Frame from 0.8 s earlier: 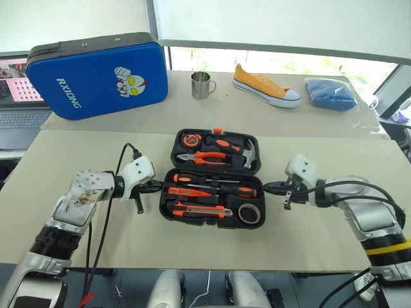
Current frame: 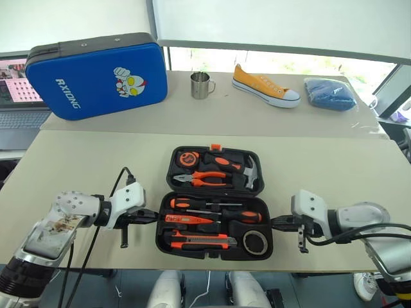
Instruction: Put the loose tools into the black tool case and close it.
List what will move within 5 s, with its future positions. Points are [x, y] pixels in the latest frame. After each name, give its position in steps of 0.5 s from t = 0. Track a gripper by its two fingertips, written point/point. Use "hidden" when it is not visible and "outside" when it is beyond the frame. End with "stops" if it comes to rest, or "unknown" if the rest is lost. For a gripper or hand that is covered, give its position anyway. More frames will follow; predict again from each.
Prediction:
black tool case: [215, 205] [215, 205] [214, 204] [216, 197] [222, 178] [223, 180] [216, 200] [215, 210] [217, 209] [219, 205] [221, 202]
left gripper: [159, 214]/[159, 219] [152, 169]/[155, 173] [172, 173]/[172, 177] [173, 167]/[172, 171] [176, 157]/[176, 160] [173, 158]/[175, 162] [150, 171]/[159, 179] [137, 167]/[149, 181] [153, 166]/[161, 179] [180, 176]/[184, 186] [207, 187]/[207, 192]
right gripper: [270, 221]/[270, 225] [281, 173]/[272, 184] [261, 175]/[261, 178] [260, 173]/[260, 176] [266, 159]/[266, 163] [272, 168]/[270, 171] [274, 190]/[268, 202] [275, 238]/[272, 255] [270, 255]/[270, 268] [265, 242]/[265, 250] [260, 229]/[260, 232]

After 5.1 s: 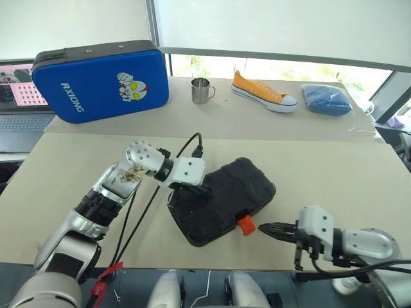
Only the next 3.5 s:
left gripper: [212, 189]/[212, 194] [215, 188]/[215, 192] [218, 187]/[218, 192] [222, 186]/[221, 191] [222, 186]/[222, 190] [222, 185]/[222, 190] [218, 182]/[219, 189] [204, 176]/[204, 187]
right gripper: [259, 227]/[259, 228] [242, 230]/[242, 233] [243, 224]/[243, 227] [247, 225]/[247, 227] [245, 223]/[245, 225] [244, 222]/[243, 225] [246, 219]/[243, 226] [264, 215]/[259, 231]

